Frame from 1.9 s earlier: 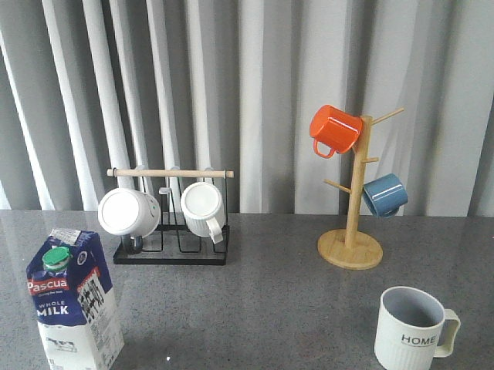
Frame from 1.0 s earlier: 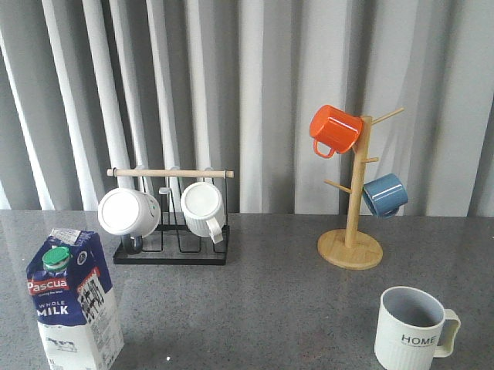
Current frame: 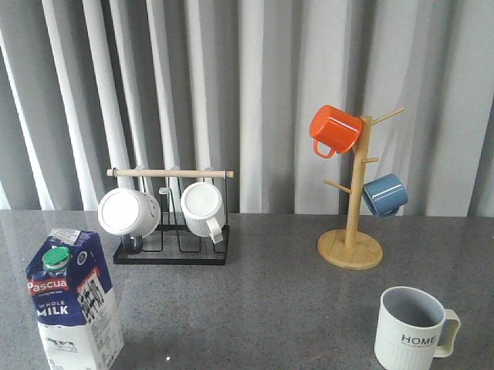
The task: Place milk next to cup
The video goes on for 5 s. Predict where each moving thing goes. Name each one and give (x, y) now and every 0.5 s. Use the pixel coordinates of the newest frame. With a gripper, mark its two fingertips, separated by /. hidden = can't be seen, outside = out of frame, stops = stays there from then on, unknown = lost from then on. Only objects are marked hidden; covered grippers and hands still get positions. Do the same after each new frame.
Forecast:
white HOME mug: (413, 329) (413, 329) (413, 329) (413, 329) (413, 329) (406, 316) (397, 300) (388, 284) (308, 321) (296, 340) (300, 346)
robot's right gripper: outside outside (478, 342)/outside (479, 356)/outside (477, 349)/outside (468, 349)/outside (451, 327)/(467, 324) (449, 285)/(450, 285) (332, 314)/(333, 314) (335, 335)/(336, 335) (337, 342)/(347, 338)

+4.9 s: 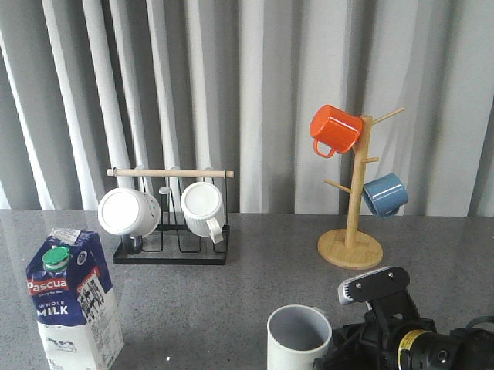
blue and white milk carton: (75, 302) (75, 302) (75, 302) (75, 302) (75, 302) (75, 302) (75, 302) (75, 302) (75, 302) (72, 302) (99, 291)
robot's left gripper: outside outside outside outside outside outside outside/(10, 187) (16, 210)/(55, 214) (29, 234)/(66, 237) (52, 267)/(85, 270) (75, 270)/(96, 270)
robot's right gripper: (336, 340)/(344, 337) (343, 342)/(365, 333) (413, 317)/(438, 307) outside outside stops

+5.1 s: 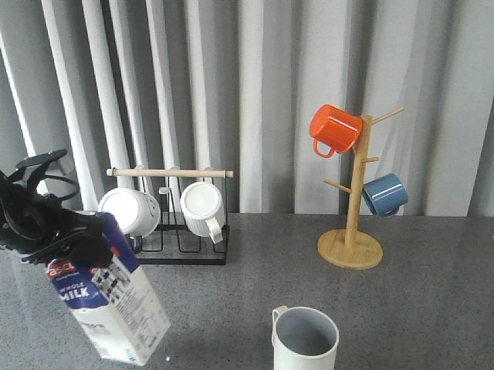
blue and white milk carton: (107, 288) (172, 205) (196, 254) (214, 291) (221, 301) stops
robot's left gripper: (89, 261)/(108, 260) (151, 178)/(170, 178) (192, 235)/(212, 236) (203, 263)/(222, 265) (208, 275)/(228, 278) (202, 282)/(233, 287) (201, 280)/(233, 285) (192, 254)/(226, 259) (158, 202)/(191, 209) (73, 125)/(74, 125) outside

